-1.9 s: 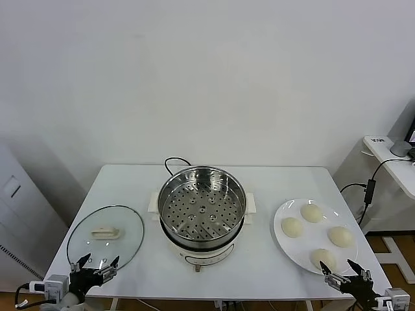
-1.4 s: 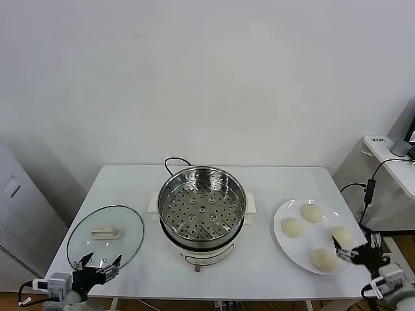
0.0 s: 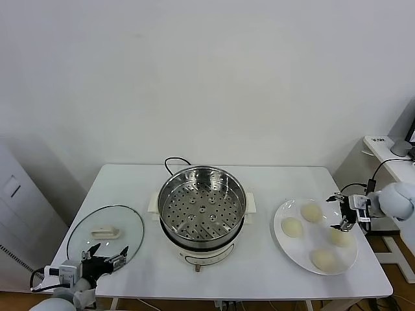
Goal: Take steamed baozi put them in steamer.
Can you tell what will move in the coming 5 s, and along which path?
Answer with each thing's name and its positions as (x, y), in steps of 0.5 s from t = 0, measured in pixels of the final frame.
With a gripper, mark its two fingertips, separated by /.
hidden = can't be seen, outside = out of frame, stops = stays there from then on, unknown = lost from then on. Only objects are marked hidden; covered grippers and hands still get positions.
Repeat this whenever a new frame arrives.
white baozi: (312, 213) (312, 213) (312, 213) (314, 210) (309, 205) (274, 191) (238, 177) (213, 173) (206, 184) (204, 190) (203, 190)
robot's right gripper: (325, 202)/(328, 225) (312, 201)/(317, 222) (311, 203)/(315, 220) (310, 208)/(313, 221) (311, 187)/(316, 201) (264, 153)/(273, 166) (215, 160)/(230, 168) (201, 176)/(217, 179) (196, 188)/(211, 190) (191, 188)/(213, 192) (206, 170)/(230, 177)

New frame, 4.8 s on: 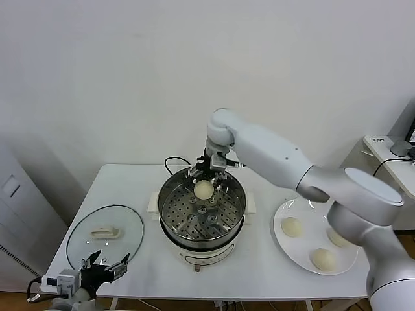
white baozi: (292, 227) (292, 227) (292, 227) (292, 227) (291, 227) (290, 226) (293, 221) (290, 213) (255, 202) (221, 191) (191, 185)
robot's right gripper: (193, 180)/(217, 185) (237, 164)/(260, 175) (281, 176)/(296, 196) (289, 199)/(298, 220) (287, 210)/(295, 231) (287, 216)/(294, 234) (290, 218)/(295, 231) (288, 195)/(293, 208) (257, 161)/(262, 174) (212, 164)/(214, 178) (188, 184)/(188, 197)

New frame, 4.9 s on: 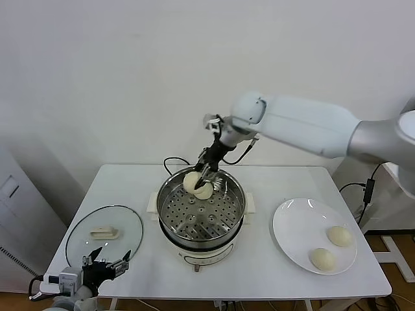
white baozi: (193, 182) (185, 197) (183, 203) stops
white baozi: (324, 260) (324, 260) (324, 260) (324, 260) (324, 260) (324, 260) (324, 260) (324, 260) (323, 260) (322, 259) (319, 251)
robot's right gripper: (190, 180)/(191, 193) (186, 193)/(186, 206) (182, 194)/(182, 211) (197, 173)/(198, 195) (256, 166)/(261, 189) (295, 194)/(302, 218) (309, 222)/(317, 247) (316, 239)/(326, 264) (319, 247)/(329, 270) (319, 251)/(325, 267) (316, 241)/(322, 256)

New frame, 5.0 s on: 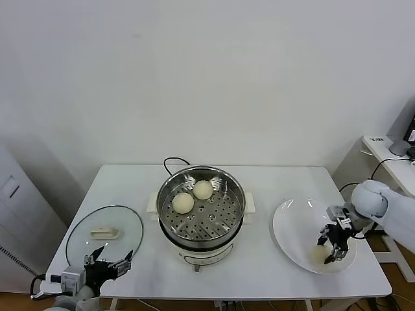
white baozi: (321, 255) (284, 202) (238, 174) (208, 200) (201, 222) (200, 230) stops
robot's right gripper: (317, 244)/(323, 259) (282, 186)/(290, 200) (225, 168)/(237, 180) (193, 200)/(209, 206) (191, 223)/(208, 225) (188, 234)/(208, 234) (193, 203)/(220, 207) (249, 160)/(269, 177) (304, 171)/(318, 192) (327, 201)/(341, 223) (334, 216)/(346, 239)

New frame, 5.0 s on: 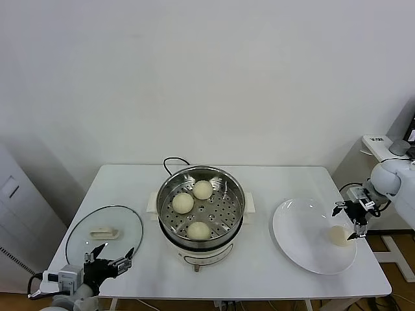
white baozi: (340, 236) (339, 236) (338, 235) (330, 221) (304, 201) (271, 195) (238, 189) (227, 196) (223, 207) stops
robot's left gripper: (105, 244)/(133, 247) (106, 245)/(133, 248) (106, 245)/(133, 248) (105, 245)/(133, 248) (106, 243)/(134, 246) (107, 243)/(135, 246) (106, 244)/(134, 247) (105, 245)/(133, 248) (105, 246)/(133, 248) (102, 244)/(130, 246) (101, 237)/(129, 239)
robot's right gripper: (334, 216)/(346, 239) (333, 223)/(344, 244) (336, 230)/(342, 241) (331, 217)/(337, 228) (295, 185)/(299, 196) (257, 173)/(260, 184) (233, 182)/(233, 193) (225, 195)/(225, 206) (222, 202)/(221, 219) (222, 181)/(218, 203) (233, 147)/(222, 165)

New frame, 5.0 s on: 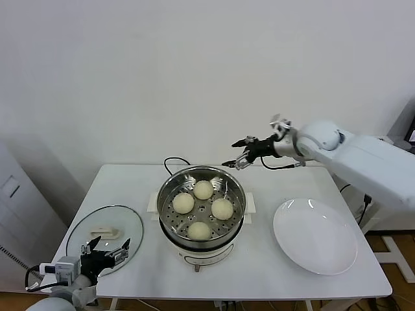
glass lid with cream handle: (105, 241) (105, 241) (105, 241) (105, 241) (105, 241) (105, 241) (105, 241) (105, 241) (105, 237) (103, 219) (101, 200)
robot's left gripper: (101, 237)/(129, 239) (102, 233)/(130, 234) (100, 229)/(128, 230) (91, 227)/(120, 233) (83, 221)/(107, 236) (95, 222)/(104, 238) (99, 220)/(103, 235) (102, 215)/(105, 230) (103, 219)/(105, 225) (96, 209)/(96, 210) (98, 182)/(98, 183)
robot's right gripper: (233, 147)/(222, 165) (265, 135)/(248, 148) (296, 152)/(275, 159) (321, 189)/(298, 191) (334, 208)/(310, 208) (334, 215)/(310, 215) (334, 218)/(311, 218) (336, 219)/(312, 219) (337, 219)/(313, 218) (338, 217)/(314, 216) (339, 211)/(315, 211)

